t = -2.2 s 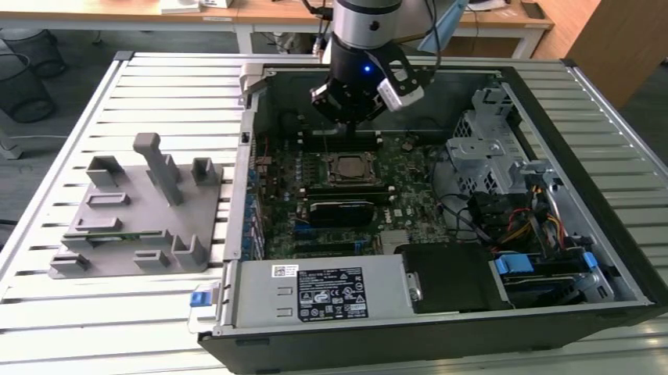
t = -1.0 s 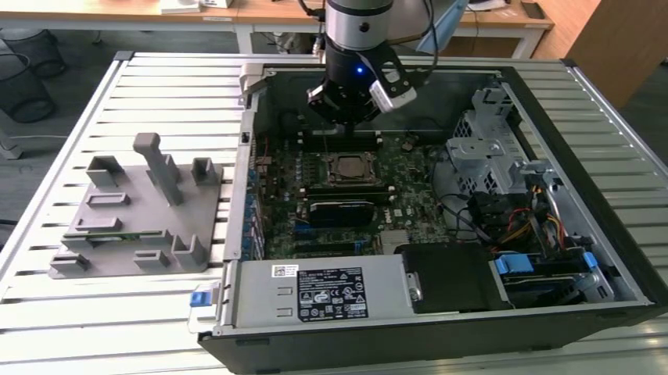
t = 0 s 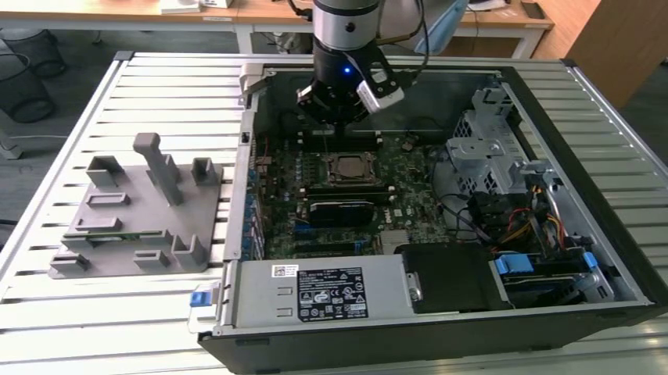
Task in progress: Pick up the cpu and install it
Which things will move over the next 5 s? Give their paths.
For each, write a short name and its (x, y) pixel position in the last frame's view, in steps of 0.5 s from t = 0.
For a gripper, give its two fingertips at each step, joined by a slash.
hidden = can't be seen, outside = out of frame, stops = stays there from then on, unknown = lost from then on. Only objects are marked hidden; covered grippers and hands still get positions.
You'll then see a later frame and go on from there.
gripper: (337, 144)/(337, 144) (335, 144)/(335, 144) (331, 144)/(331, 144) (326, 144)/(326, 144) (321, 144)/(321, 144) (319, 143)/(319, 143) (318, 142)/(317, 142) stops

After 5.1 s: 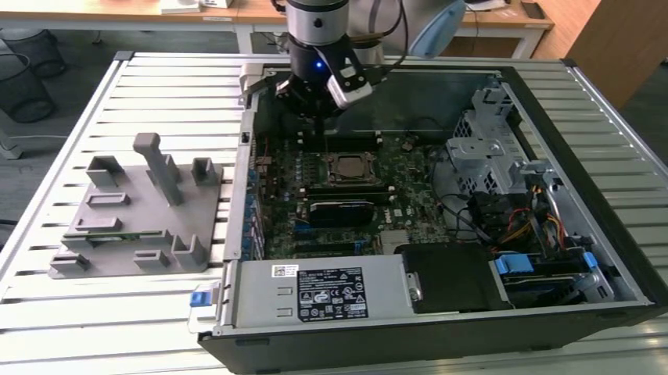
metal CPU socket lever: (326, 144) (330, 143) (336, 144) (345, 146) stops
gripper: (319, 138)/(319, 138) (325, 138)/(325, 138) (332, 138)/(331, 138) (335, 135)/(334, 135) (336, 135)/(335, 135) (337, 136)/(337, 136) (339, 139)/(339, 139) (342, 140)/(341, 140) (343, 141)/(343, 141) stops

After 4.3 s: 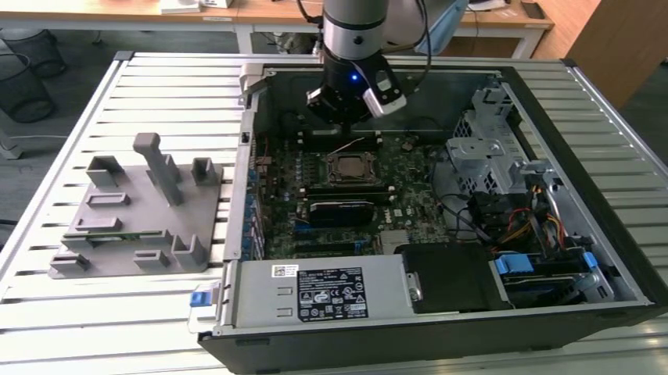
gripper: (343, 142)/(343, 142) (346, 143)/(346, 143) (348, 143)/(348, 143) (349, 144)/(348, 144) (351, 144)/(350, 144) (352, 145)/(351, 145) (353, 146)/(353, 146) (355, 147)/(355, 147) stops

